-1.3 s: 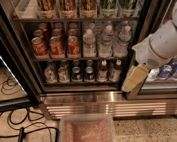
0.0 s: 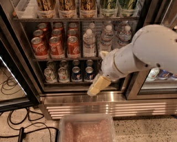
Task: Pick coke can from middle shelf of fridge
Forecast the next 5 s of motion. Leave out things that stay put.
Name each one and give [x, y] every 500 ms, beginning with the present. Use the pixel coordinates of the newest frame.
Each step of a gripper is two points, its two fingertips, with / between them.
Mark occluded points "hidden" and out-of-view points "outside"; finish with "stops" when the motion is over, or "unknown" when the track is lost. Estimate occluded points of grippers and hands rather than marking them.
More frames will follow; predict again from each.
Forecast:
robot gripper: [90, 94]/[100, 53] [84, 93]/[96, 52] [78, 92]/[91, 51] [69, 94]/[86, 55] [60, 98]/[83, 63] [56, 96]/[84, 66] [57, 85]/[89, 61] [57, 76]/[92, 57] [56, 75]/[91, 56] [54, 70]/[87, 53] [55, 65]/[83, 52]

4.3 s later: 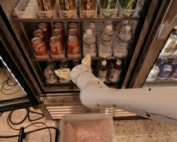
robot gripper: [54, 72]/[89, 54] [54, 67]/[84, 52] [56, 63]/[80, 51] [57, 60]/[78, 51] [58, 58]/[76, 50] [59, 57]/[75, 50] [58, 56]/[78, 49] [60, 54]/[79, 48] [61, 52]/[80, 47] [63, 49]/[81, 45] [65, 46]/[82, 43]

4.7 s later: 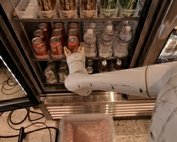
red coke can: [73, 46] [73, 46] [73, 46] [73, 46] [73, 46] [73, 44] [76, 43] [79, 44] [80, 51] [78, 56] [80, 58]
red coke can: [73, 39] [73, 39] [73, 39] [73, 39] [73, 39] [73, 39] [72, 42] [72, 45] [73, 46] stops
red coke can: [74, 32] [74, 32] [74, 32] [74, 32] [74, 32] [74, 32] [73, 34] [73, 37] [74, 39] stops
robot gripper: [65, 47]/[82, 43] [65, 46]/[81, 43] [65, 46]/[81, 43] [66, 46]/[80, 42] [66, 46]/[80, 42] [66, 43]/[80, 40] [67, 42]/[83, 39] [70, 43]/[86, 41] [71, 50]/[88, 47] [69, 56]/[85, 52] [72, 58]/[87, 53]

